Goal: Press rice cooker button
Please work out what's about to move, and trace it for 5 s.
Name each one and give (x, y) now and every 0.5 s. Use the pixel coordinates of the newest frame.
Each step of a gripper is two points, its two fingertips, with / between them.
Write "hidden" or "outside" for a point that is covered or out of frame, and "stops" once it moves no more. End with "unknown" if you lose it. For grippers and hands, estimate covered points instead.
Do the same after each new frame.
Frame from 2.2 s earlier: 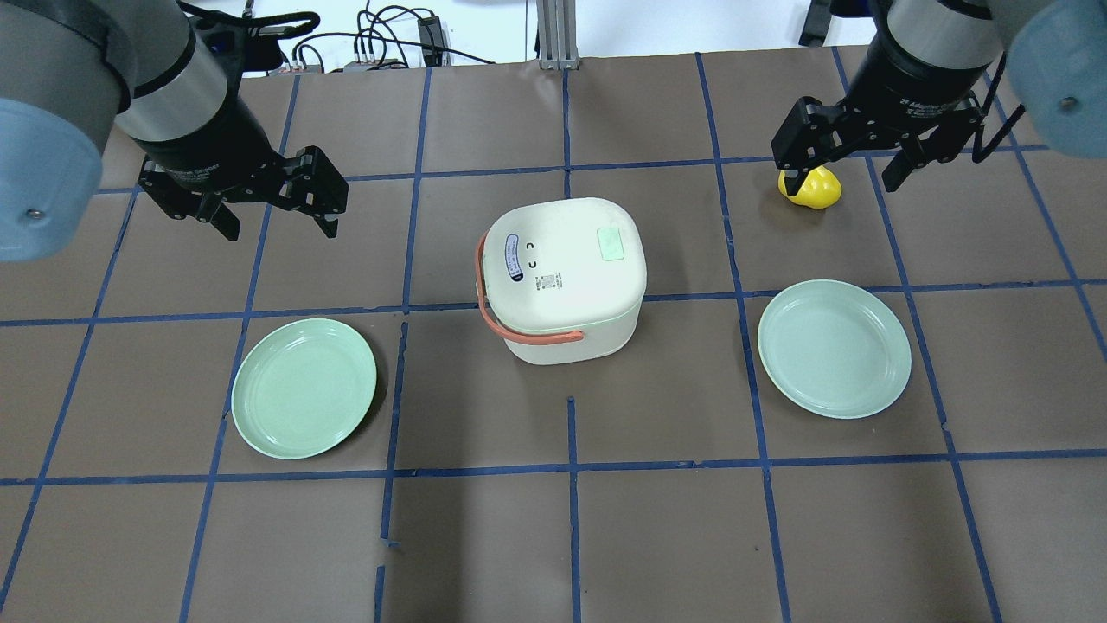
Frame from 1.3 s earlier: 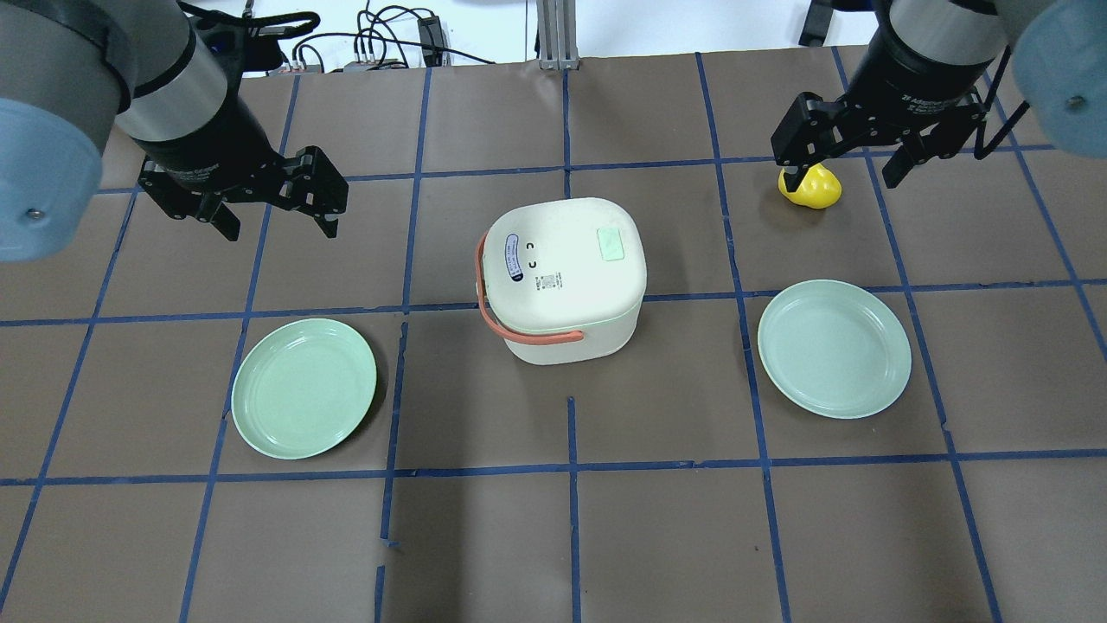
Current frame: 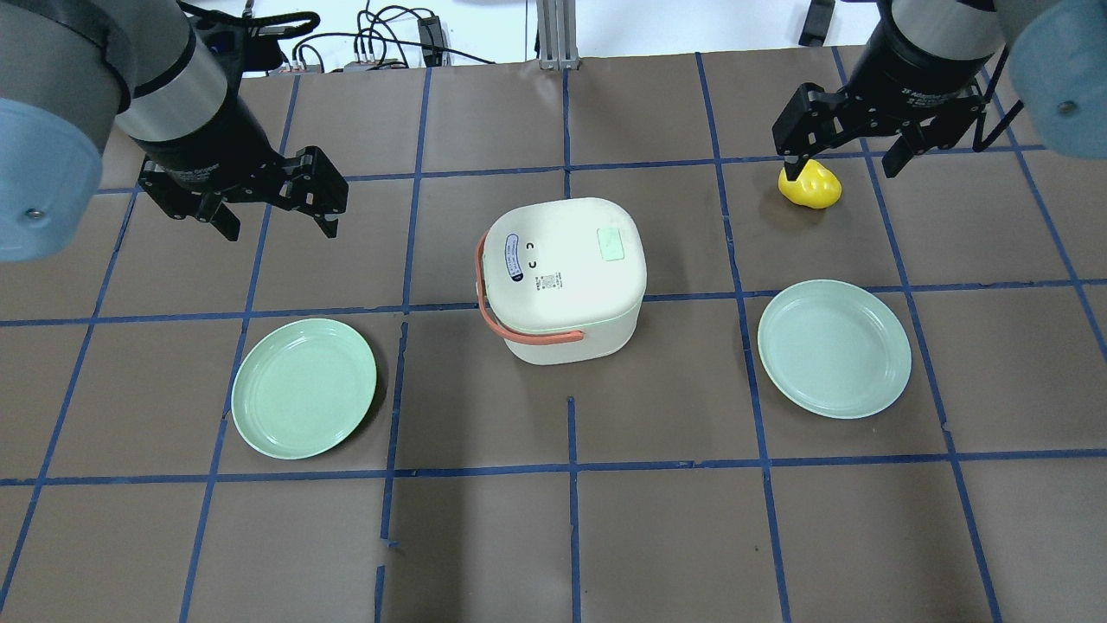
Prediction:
robot's right gripper: (793, 172)/(884, 169) (799, 168)/(890, 166) (800, 155)/(891, 153) (801, 149)/(891, 147) (803, 153)/(889, 151) (823, 160)/(855, 159) (825, 162)/(826, 162) (802, 174)/(803, 174) (780, 180)/(780, 180) (759, 184)/(759, 184) (701, 195)/(701, 195)

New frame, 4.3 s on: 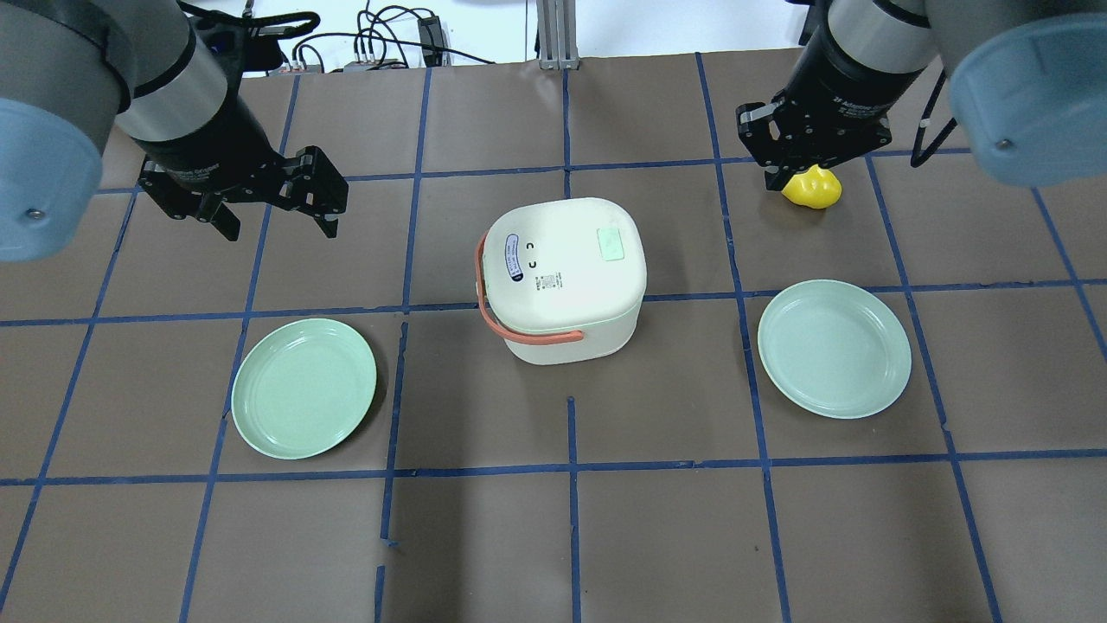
robot's right gripper: (772, 182)/(772, 182) (716, 190)/(716, 190) (683, 214)/(684, 214) (646, 235)/(646, 235) (626, 248)/(626, 248) (613, 254)/(614, 254) (610, 243)/(611, 243) (611, 247)/(611, 246) (611, 249)/(611, 249) (618, 234)/(619, 234) (631, 236)/(631, 236)

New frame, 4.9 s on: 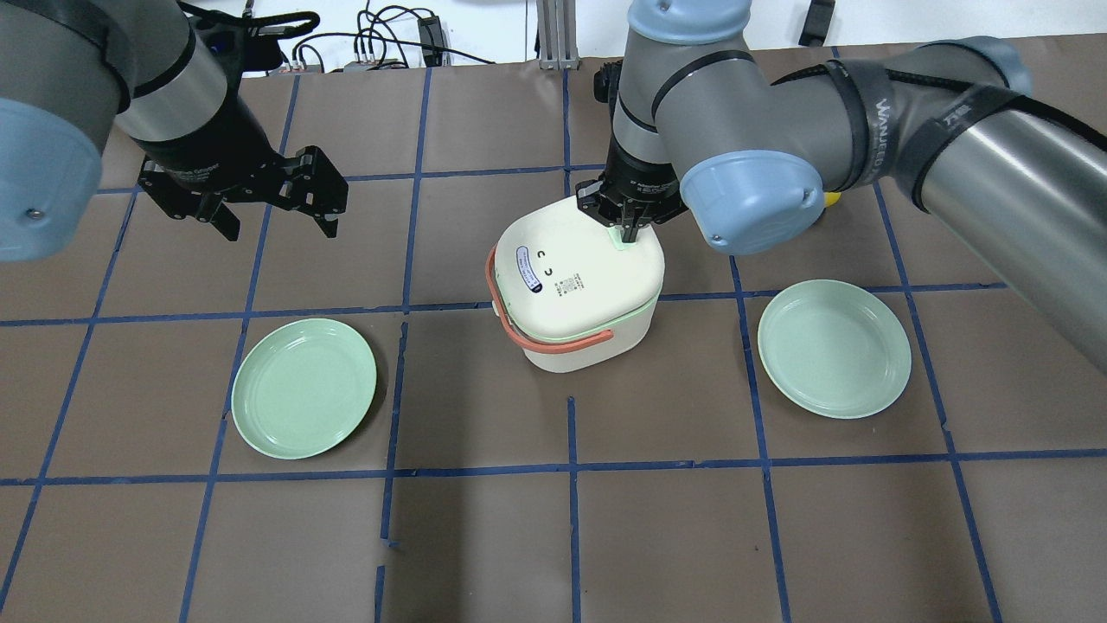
robot's right gripper: (628, 235)/(628, 235) (652, 231)/(653, 231) (677, 189)/(705, 189) (732, 132)/(820, 132) (785, 124)/(878, 123) (838, 142)/(936, 144) (840, 158)/(938, 165) (837, 160)/(933, 168) (840, 150)/(936, 154) stops

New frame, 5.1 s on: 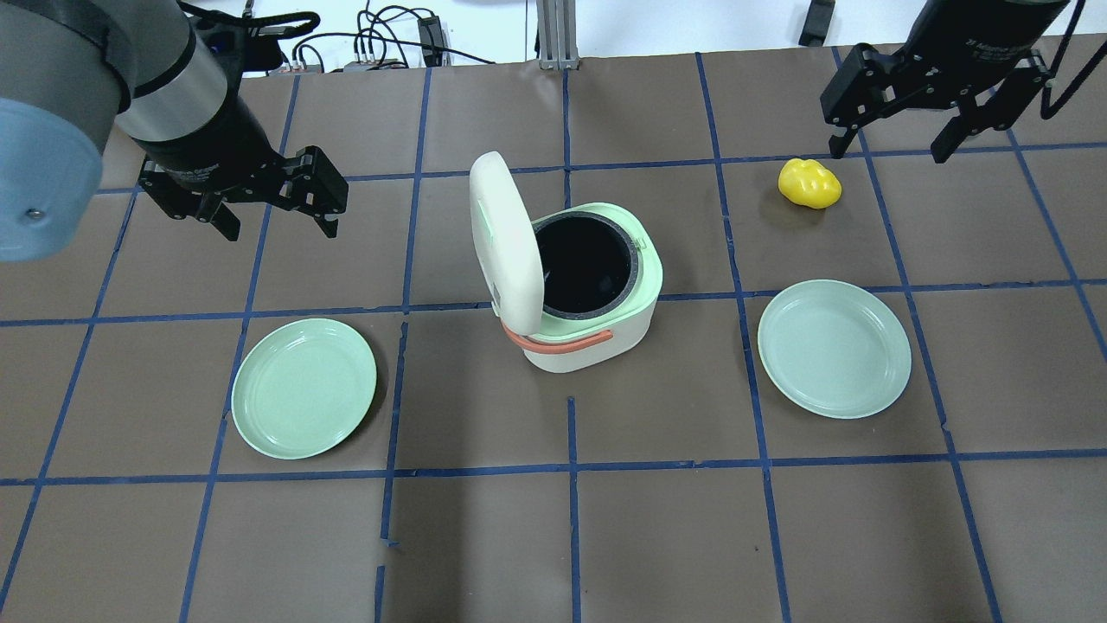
robot's right gripper: (838, 151)/(933, 155) (828, 148)/(925, 146) (791, 158)/(887, 149) (786, 159)/(882, 149) (730, 180)/(826, 159) (701, 191)/(794, 170) (664, 194)/(755, 180) (660, 189)/(750, 175) (690, 171)/(781, 161) (766, 139)/(858, 138) (774, 135)/(868, 134)

